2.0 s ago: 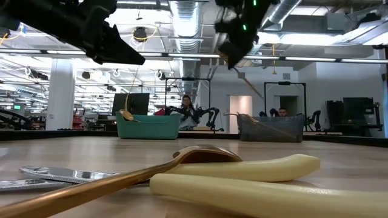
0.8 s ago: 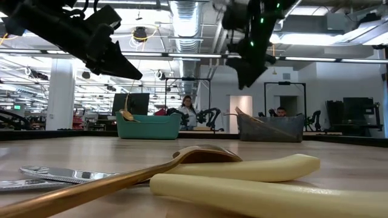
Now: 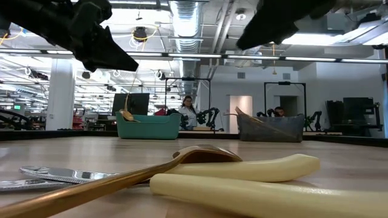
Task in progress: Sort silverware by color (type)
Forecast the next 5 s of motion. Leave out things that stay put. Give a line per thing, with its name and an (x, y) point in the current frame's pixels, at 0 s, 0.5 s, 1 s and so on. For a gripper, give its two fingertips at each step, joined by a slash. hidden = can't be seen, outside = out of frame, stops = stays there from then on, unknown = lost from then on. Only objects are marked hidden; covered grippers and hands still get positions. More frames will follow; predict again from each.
gold spoon: (126, 179) (126, 179) (121, 178) (122, 177) (122, 177) (122, 177) (98, 173) (149, 147) stops
cream-handled knife: (165, 173) (165, 173) (164, 173) (164, 173) (164, 173) (164, 173) (165, 170) (201, 161) stops
cream-handled knife: (212, 191) (212, 191) (212, 190) (212, 190) (212, 190) (212, 190) (224, 185) (97, 170) stops
robot's left gripper: (137, 68)/(137, 67) (136, 68)/(136, 66) (136, 68)/(136, 67) (136, 69)/(136, 67) (134, 70)/(135, 69) (136, 71)/(136, 69) (137, 72)/(137, 71) (135, 77)/(135, 76) stops
robot's right gripper: (246, 38)/(239, 49) (242, 92)/(222, 94) (200, 150)/(191, 144) (193, 110)/(195, 115) (171, 100)/(160, 97) (167, 79)/(152, 79) (163, 155)/(154, 149) (177, 115)/(176, 114) (179, 135)/(176, 134) (184, 145)/(181, 142) (182, 145)/(177, 140)

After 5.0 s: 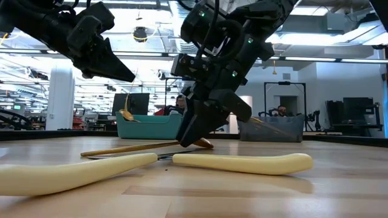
gold spoon: (149, 146) (160, 145) (170, 144) (177, 131) (169, 74) (163, 24) (163, 14) (160, 20) (149, 34) (140, 47) (143, 47)
robot's left gripper: (133, 79)/(134, 78) (133, 79)/(134, 78) (133, 79)/(134, 78) (133, 80)/(134, 79) (123, 85)/(125, 85) (154, 48)/(154, 48) (159, 48)/(163, 49) (163, 42)/(163, 42) (138, 49)/(138, 49) (127, 43)/(127, 43) (131, 37)/(131, 37)
robot's right gripper: (182, 145)/(177, 140) (193, 149)/(193, 149) (194, 151)/(193, 150) (183, 140)/(183, 140) (162, 78)/(164, 79) (160, 31)/(161, 33) (161, 20)/(162, 21) (159, 22)/(161, 24) (158, 55)/(165, 55) (164, 53)/(166, 39) (159, 54)/(158, 40)

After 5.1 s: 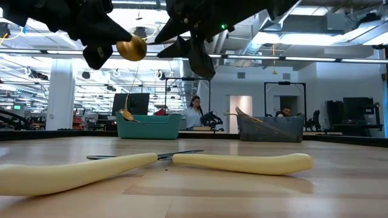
gold spoon: (144, 46) (146, 47) (170, 51) (160, 63) (148, 80) (141, 99) (133, 117) (132, 121) stops
robot's left gripper: (131, 39)/(131, 39) (134, 40)/(134, 40) (143, 37)/(143, 35) (126, 40)/(125, 32) (102, 69)/(103, 65) (101, 82)/(103, 79) (103, 93)/(101, 87) (92, 91)/(86, 85) (90, 91)/(83, 86) (96, 86)/(89, 84) (108, 83)/(104, 81)
robot's right gripper: (159, 56)/(158, 42) (160, 55)/(157, 43) (169, 61)/(169, 59) (168, 59)/(169, 59) (145, 80)/(146, 79) (148, 85)/(157, 83) (153, 72)/(158, 75) (176, 95)/(172, 99) (224, 126)/(218, 125) (255, 108)/(255, 110) (197, 111)/(198, 115)

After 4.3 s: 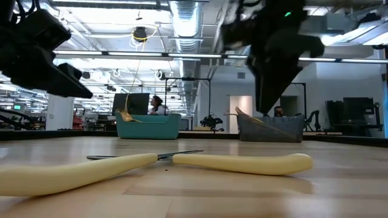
cream-handled knife: (201, 161) (201, 161) (201, 161) (201, 161) (201, 161) (219, 165) (233, 167) (226, 161) (207, 126) (187, 72) (157, 13)
cream-handled knife: (97, 169) (96, 169) (95, 169) (92, 170) (86, 170) stops
robot's left gripper: (89, 96)/(81, 93) (107, 81)/(103, 79) (110, 79)/(106, 77) (108, 85)/(104, 82) (107, 85)/(103, 83) (108, 84)/(104, 82) (107, 85)/(103, 82) (107, 85)/(103, 83) (108, 85)/(104, 82) (112, 79)/(110, 76) (123, 7)/(118, 2)
robot's right gripper: (265, 116)/(261, 113) (219, 102)/(222, 108) (184, 138)/(181, 135) (186, 162)/(174, 148) (182, 145)/(188, 143) (203, 148)/(197, 148) (181, 125)/(180, 126) (218, 182)/(213, 167) (206, 153)/(207, 151) (176, 72)/(177, 75) (154, 7)/(152, 12)

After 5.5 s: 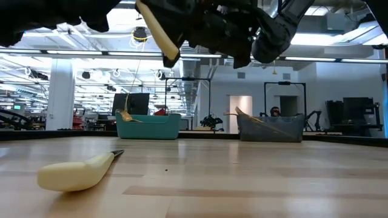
cream-handled knife: (146, 12) (130, 35) (113, 59) (104, 73) hidden hidden hidden hidden hidden hidden hidden
cream-handled knife: (84, 170) (84, 170) (84, 170) (84, 170) (84, 170) (84, 170) (85, 169) (87, 167) (109, 158) (156, 143) (184, 142)
robot's left gripper: outside outside outside (76, 31)/(76, 31) outside outside outside outside outside (16, 49)/(2, 37) (59, 38)/(52, 29)
robot's right gripper: outside/(138, 4) (139, 5)/(136, 11) (137, 4)/(134, 13) (141, 12)/(137, 29) (139, 34)/(138, 50) (138, 44)/(137, 61) (140, 70)/(132, 76) (128, 146)/(110, 137) (156, 166)/(143, 163) (175, 147)/(174, 146) (198, 129)/(197, 129)

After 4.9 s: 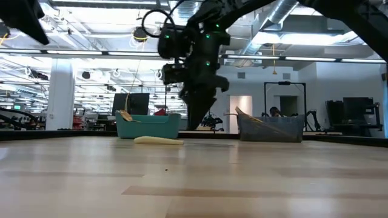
cream-handled knife: (184, 142) (184, 143) (185, 143) (189, 143) (192, 143) (190, 145) (188, 145) (164, 133) (78, 73) hidden hidden
robot's left gripper: (47, 43)/(39, 33) (95, 58)/(93, 59) (150, 101)/(146, 106) (164, 117)/(159, 122) (173, 139)/(166, 143) (179, 129)/(176, 127) (189, 148)/(188, 151) (161, 145)/(161, 146) (89, 61)/(90, 61) outside outside
robot's right gripper: (192, 130)/(191, 130) (203, 129)/(203, 129) (213, 116)/(213, 117) (206, 136)/(206, 137) (193, 136)/(194, 137) (211, 106)/(213, 106) (226, 101)/(228, 101) (225, 98)/(228, 99) (224, 94)/(226, 95) (220, 85)/(222, 86) (217, 82)/(220, 83)

